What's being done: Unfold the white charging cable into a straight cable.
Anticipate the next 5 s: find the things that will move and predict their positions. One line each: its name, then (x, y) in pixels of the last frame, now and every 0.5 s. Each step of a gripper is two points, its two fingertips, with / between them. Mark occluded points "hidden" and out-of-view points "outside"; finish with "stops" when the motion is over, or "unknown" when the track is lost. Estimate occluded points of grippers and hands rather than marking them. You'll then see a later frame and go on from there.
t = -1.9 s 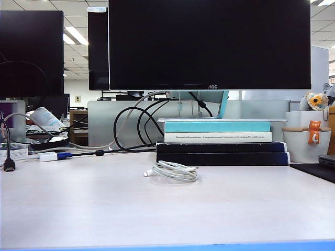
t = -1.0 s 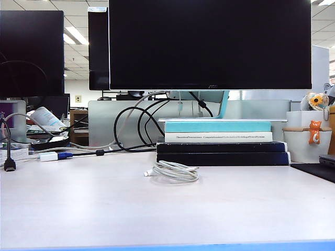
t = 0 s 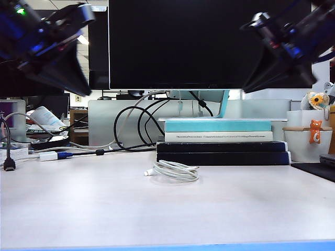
white charging cable: (174, 172) (174, 172) (174, 172) (174, 172) (174, 172) (174, 172) (174, 172) (175, 173) (174, 135) (170, 63) (172, 4)
robot's left gripper: (87, 96)/(92, 94) (97, 98)/(104, 95) (83, 107)/(119, 92) (121, 151)/(157, 124) (149, 166)/(186, 137) (144, 153)/(178, 134) (144, 172)/(179, 158) (157, 175)/(170, 171) (152, 142)/(155, 142) (150, 62)/(153, 62) (161, 3)/outside
robot's right gripper: (243, 91)/(243, 91) (227, 110)/(227, 110) (202, 132)/(209, 136) (210, 124)/(223, 126) (207, 117)/(221, 119) (208, 116)/(221, 119) (207, 115)/(220, 118) (206, 114)/(219, 116) (224, 84)/(239, 88) (236, 15)/(248, 32) outside

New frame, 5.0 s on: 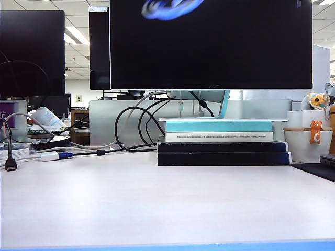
white charging cable: (173, 3) hidden hidden hidden (222, 162) (241, 171) (214, 181) (207, 185) (189, 179) hidden hidden
robot's left gripper: (162, 2)/outside outside outside outside outside outside (170, 124)/(195, 116) (177, 164)/(198, 168) (179, 146)/(180, 147) outside outside
robot's right gripper: outside outside outside outside outside outside (274, 39)/(280, 45) (293, 78)/(301, 86) (273, 57)/(279, 70) outside outside

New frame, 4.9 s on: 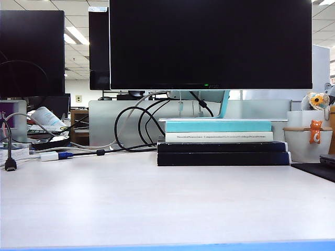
white charging cable: hidden hidden hidden hidden hidden hidden hidden (212, 29) (209, 70) (206, 125) (264, 141)
robot's right gripper: outside outside outside outside outside outside outside outside outside outside (305, 13)/(306, 13)

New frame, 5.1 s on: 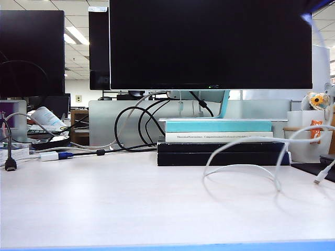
white charging cable: (283, 144) (123, 77) (277, 161) (248, 148) (227, 181) (232, 190) (236, 189) stops
robot's left gripper: outside outside outside outside outside outside (122, 46)/(120, 52) (216, 130)/(214, 150) (262, 141)/(265, 169) (270, 189)/(271, 227) (273, 199)/(275, 224)
robot's right gripper: (300, 11)/(301, 11) outside outside outside (278, 56)/(279, 56) (315, 79)/outside (268, 13)/(303, 32) (282, 10)/(320, 32) (280, 9)/(318, 33) (280, 10)/(318, 34) (286, 13)/(313, 31)

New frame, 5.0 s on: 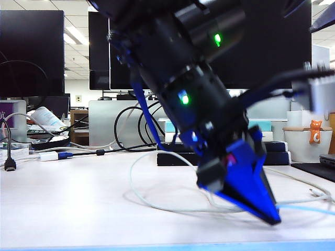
white charging cable: (236, 188) (231, 187) (207, 105) (112, 48) (139, 50) (177, 83) (150, 103) (111, 130) (46, 157) (70, 149) (151, 127)
robot's left gripper: (275, 205)/(277, 224) (277, 177)/(278, 180) (212, 43)/(213, 44) outside outside outside outside outside outside outside outside
robot's right gripper: (286, 13)/(312, 31) (286, 13)/(311, 30) (285, 12)/(310, 28) (273, 4)/(296, 25) (272, 13)/(294, 35) (274, 17)/(296, 39) (274, 17)/(296, 39) (275, 32)/(298, 53) (268, 27)/(290, 49) outside/(285, 24) outside/(306, 7)

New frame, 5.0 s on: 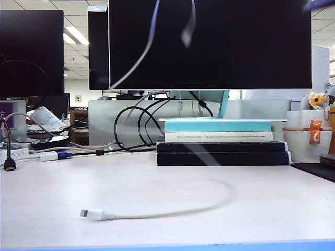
white charging cable: (154, 125) (164, 140) (143, 165) (126, 185) (128, 188) stops
robot's left gripper: outside outside (85, 40)/(88, 40) (36, 88)/(71, 78) (52, 14)/outside outside outside outside outside outside outside
robot's right gripper: outside/(306, 10) (280, 8)/(302, 32) (279, 8)/(301, 33) (276, 15)/(296, 42) (247, 58)/(267, 89) (247, 65)/(268, 89) outside outside outside outside outside

